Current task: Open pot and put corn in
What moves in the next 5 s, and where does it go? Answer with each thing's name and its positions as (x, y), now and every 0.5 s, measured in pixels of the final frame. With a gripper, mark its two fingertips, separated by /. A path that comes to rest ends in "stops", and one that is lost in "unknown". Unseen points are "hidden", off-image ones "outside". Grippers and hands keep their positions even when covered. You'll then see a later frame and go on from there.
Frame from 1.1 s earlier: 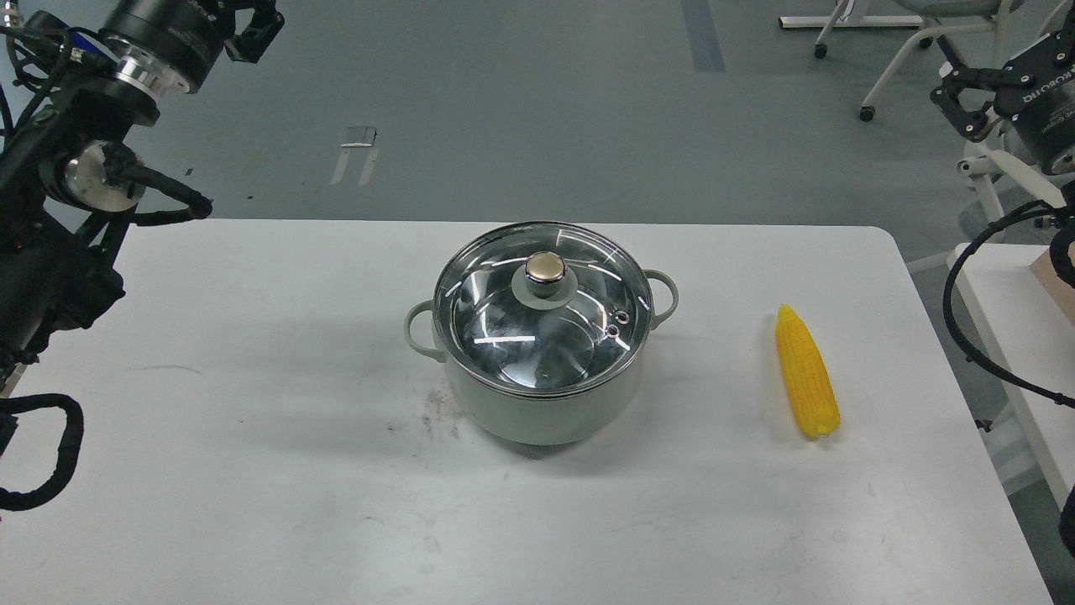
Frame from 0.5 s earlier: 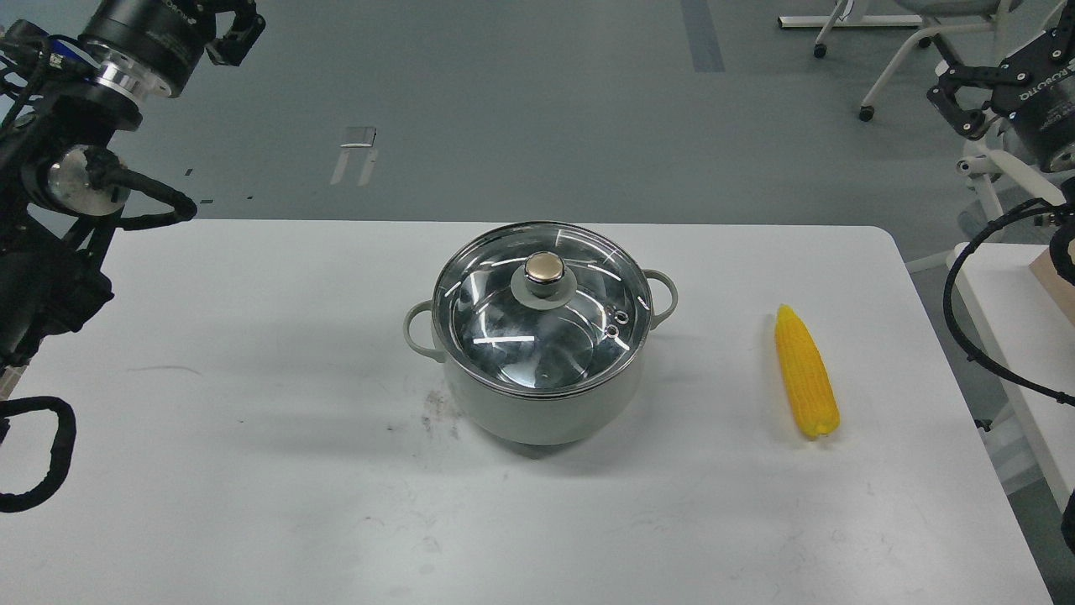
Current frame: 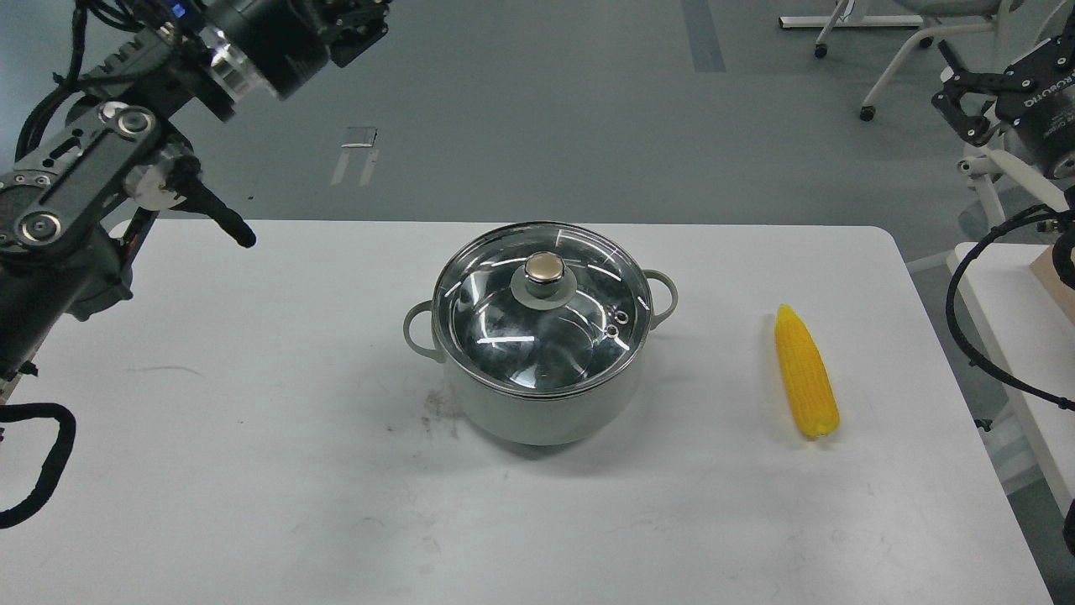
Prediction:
glass pot lid with gold knob: (543, 309) (543, 309) (543, 309) (543, 309) (541, 304) (482, 279) (255, 276) (214, 363) (232, 378) stops
robot's left gripper: outside (607, 184)/(563, 143) (594, 273)/(559, 225) (570, 276)/(546, 245) (564, 272)/(553, 258) (520, 227)/(513, 217) (248, 234)/(238, 227) (222, 326)/(211, 322) (243, 343)/(215, 333) (249, 347)/(200, 331) (231, 80)/(197, 108)
robot's right gripper: outside/(952, 41) outside/(961, 47) outside/(959, 46) outside/(949, 49) outside/(951, 41) outside/(951, 41) outside/(951, 48) outside/(948, 55) outside/(928, 65) outside/(920, 75) (975, 16)/(926, 104)

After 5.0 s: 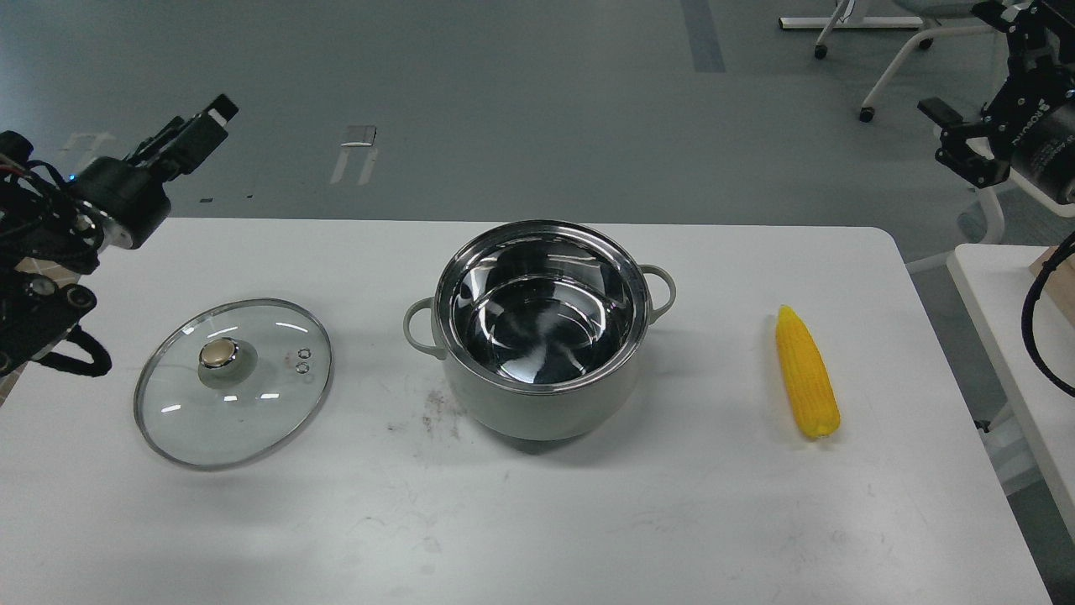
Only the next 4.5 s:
yellow corn cob: (806, 373) (806, 373) (806, 373) (812, 374) (820, 345) (768, 262) (655, 280) (542, 299) (531, 331) (531, 331)
robot's left gripper: (228, 89)/(192, 114) outside outside outside outside outside outside outside outside outside
robot's right gripper: (977, 15)/(927, 103) (868, 163)/(901, 210) (794, 292)/(856, 303) (799, 351)/(838, 353) (823, 364)/(823, 364) (748, 217)/(748, 217) (531, 264)/(543, 264) (504, 290)/(565, 285) (518, 178)/(582, 180) outside

